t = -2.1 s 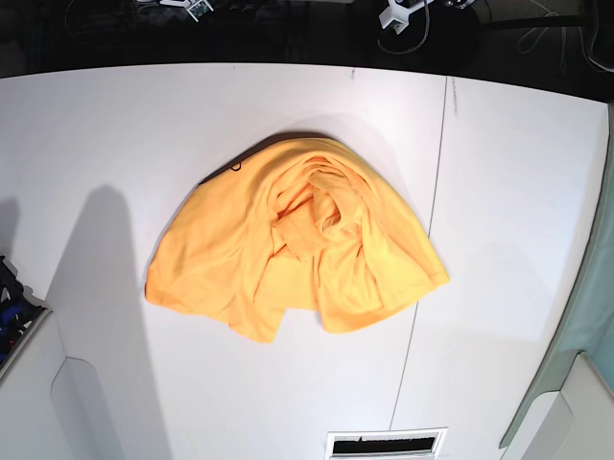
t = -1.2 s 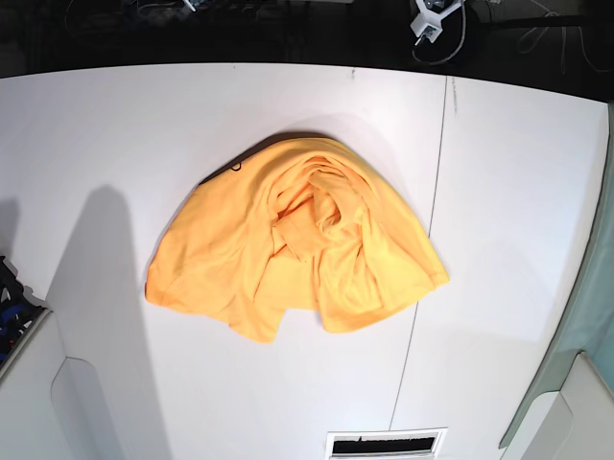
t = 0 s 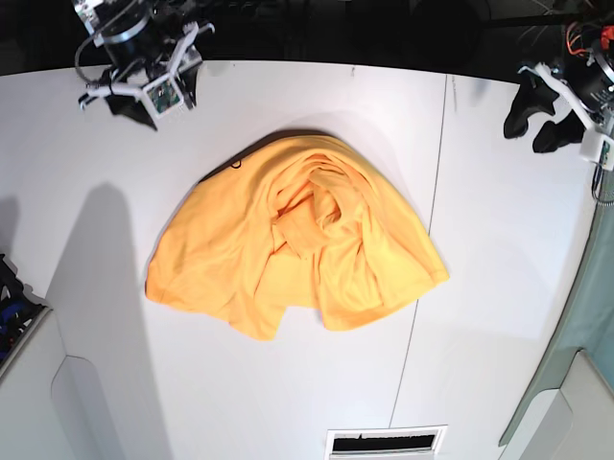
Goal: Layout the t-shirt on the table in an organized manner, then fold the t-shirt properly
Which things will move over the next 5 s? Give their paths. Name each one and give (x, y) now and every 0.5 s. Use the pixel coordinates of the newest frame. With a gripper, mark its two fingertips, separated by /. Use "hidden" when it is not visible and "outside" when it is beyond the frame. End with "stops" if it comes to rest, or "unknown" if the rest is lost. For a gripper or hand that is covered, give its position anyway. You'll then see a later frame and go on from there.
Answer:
yellow t-shirt: (294, 241) (286, 250) (279, 259) (271, 261) (262, 255) (251, 250) (246, 252) (250, 257) (257, 246) (255, 236) (250, 230)
robot's left gripper: (536, 161)/(506, 147) (453, 268)/(424, 257) (400, 256)/(400, 256) (429, 313)/(428, 312) (390, 294)/(366, 286) (382, 275)/(358, 270) (359, 269)/(357, 268) (418, 335)/(416, 334) (421, 276)/(419, 275) (422, 231)/(407, 221) (438, 239)/(414, 227)
robot's right gripper: (189, 125)/(158, 144) (221, 262)/(183, 270) (233, 280)/(231, 281) (187, 342)/(184, 343) (175, 246)/(146, 247) (159, 280)/(130, 277) (163, 277)/(137, 275) (137, 331)/(135, 331) (77, 262)/(75, 262) (60, 232)/(31, 217) (80, 244)/(52, 231)

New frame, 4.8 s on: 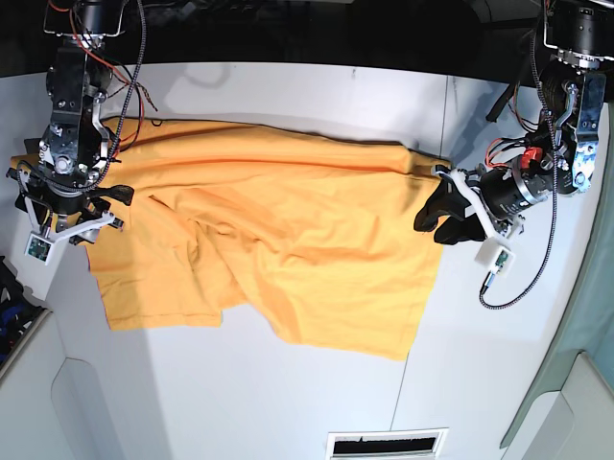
yellow t-shirt: (251, 230) (249, 230) (246, 230) (246, 230) (246, 228) (243, 216) (235, 192) (234, 184) stops
robot's left gripper: (440, 250)/(418, 238) (432, 227)/(408, 216) (442, 211)/(419, 200) (431, 188)/(411, 176) (411, 204)/(409, 203) (412, 156)/(410, 154) (417, 91)/(411, 85) (433, 194)/(415, 175) (442, 268)/(421, 262) (384, 264)/(362, 260) (370, 264)/(368, 263)
robot's right gripper: (67, 259)/(38, 245) (60, 236)/(58, 235) (60, 238)/(58, 237) (60, 237)/(58, 236) (64, 255)/(62, 255) (33, 243)/(31, 242) (8, 181)/(0, 176) (20, 249)/outside (2, 245)/outside (24, 223)/(6, 210) (50, 230)/(49, 230)

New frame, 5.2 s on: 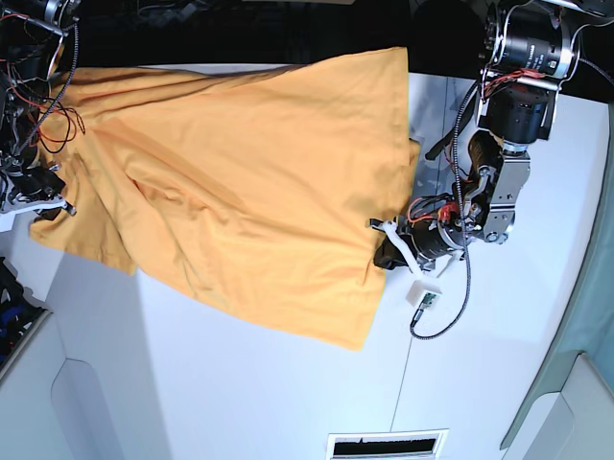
yellow t-shirt: (236, 186) (253, 225) (269, 264) (272, 272) (272, 272) (272, 272) (272, 272) (269, 265) (263, 251) stops
robot's left gripper: (385, 268)/(383, 267) (439, 315)/(437, 314) (473, 342)/(453, 337) (473, 252)/(455, 245) (460, 240)/(442, 231) (455, 242)/(437, 233) (473, 196)/(455, 189) (464, 177)/(447, 170) (464, 178)/(447, 171) (471, 177)/(454, 170) (471, 177)/(454, 170)
robot's right gripper: (50, 230)/(49, 229) (34, 315)/(33, 314) (54, 363)/(27, 343) (67, 250)/(40, 235) (91, 262)/(66, 250) (86, 253)/(85, 253) (63, 277)/(62, 276) (52, 221)/(51, 221) (67, 179)/(43, 175) (64, 189)/(40, 183) (85, 177)/(64, 172)

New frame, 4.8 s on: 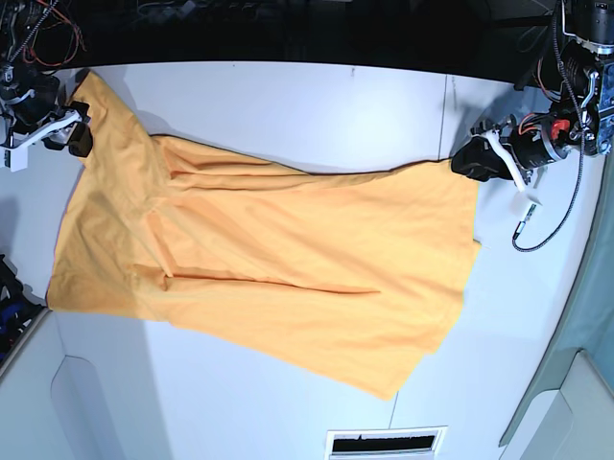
yellow t-shirt: (263, 249) (263, 249) (263, 249) (264, 247) (264, 245) (265, 243) (268, 235) (271, 230) (274, 224) (294, 217) (280, 214)
robot's left gripper: (471, 177)/(454, 170) (471, 177)/(454, 170) (471, 177)/(454, 170) (471, 177)/(454, 170) (478, 177)/(462, 170) (484, 178)/(468, 170) (491, 177)/(475, 169) (499, 175)/(482, 166) (515, 169)/(499, 160) (562, 182)/(545, 173) (562, 193)/(544, 184)
robot's right gripper: (80, 173)/(58, 167) (77, 173)/(74, 172) (75, 191)/(67, 189) (72, 188)/(69, 188) (87, 197)/(87, 197) (123, 98)/(121, 99) (58, 234)/(39, 233) (78, 223)/(77, 223) (66, 313)/(66, 312) (107, 234)/(107, 234) (56, 292)/(56, 292)

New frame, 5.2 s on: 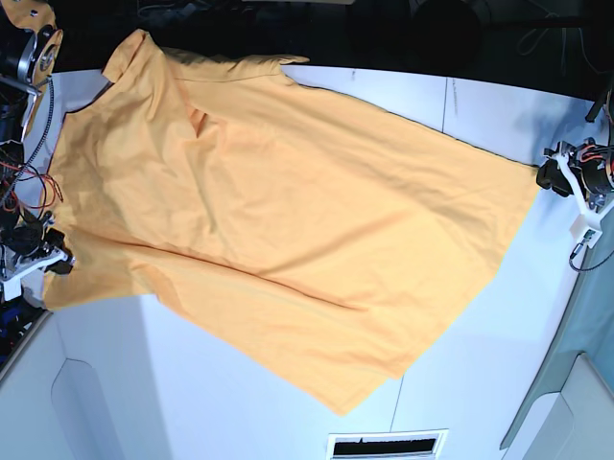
yellow t-shirt: (274, 213) (272, 213) (272, 213) (277, 217) (280, 219) (279, 219) (277, 222) (274, 226) stops
robot's left gripper: (555, 196)/(537, 188) (524, 206)/(508, 198) (491, 194)/(474, 185) (488, 194)/(472, 186) (486, 204)/(470, 196) (487, 196)/(471, 189) (456, 165)/(440, 159) (450, 165)/(434, 158) (473, 183)/(458, 176) (488, 191)/(471, 183) (468, 155)/(451, 150)
robot's right gripper: (64, 284)/(63, 284) (54, 212)/(53, 212) (95, 195)/(94, 195) (84, 297)/(83, 297) (94, 263)/(94, 263) (94, 159)/(93, 159) (90, 204)/(90, 204) (85, 266)/(85, 266) (74, 212)/(74, 212) (82, 146)/(81, 146) (77, 172)/(77, 172)

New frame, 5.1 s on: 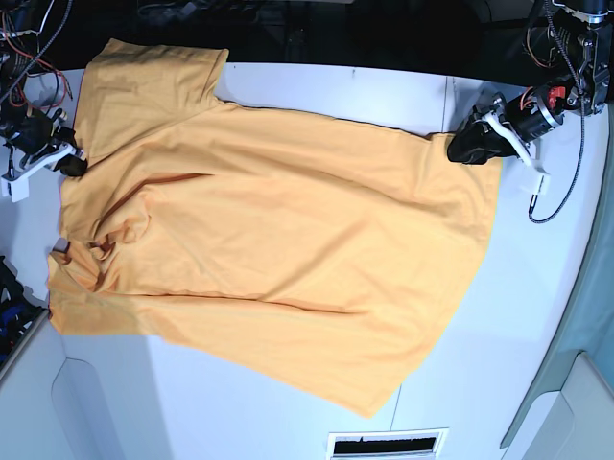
yellow t-shirt: (269, 226) (266, 223) (263, 219) (263, 219) (263, 219) (260, 213) (257, 205) (258, 213) (263, 231) (268, 249) (269, 255)
robot's left gripper: (459, 147)/(443, 142) (441, 124)/(426, 120) (459, 132)/(443, 122) (494, 145)/(474, 135) (497, 123)/(477, 116) (456, 116)/(455, 115) (475, 122)/(474, 121) (497, 132)/(496, 131) (501, 183)/(499, 183) (512, 221)/(510, 220) (515, 270)/(512, 270)
robot's right gripper: (78, 181)/(77, 181) (49, 224)/(49, 223) (5, 184)/outside (19, 132)/(10, 124) (54, 127)/(48, 119) (78, 126)/(78, 126) (61, 87)/(61, 87) (41, 59)/(41, 59) (26, 154)/(25, 153) (66, 217)/(65, 217) (80, 219)/(65, 213)

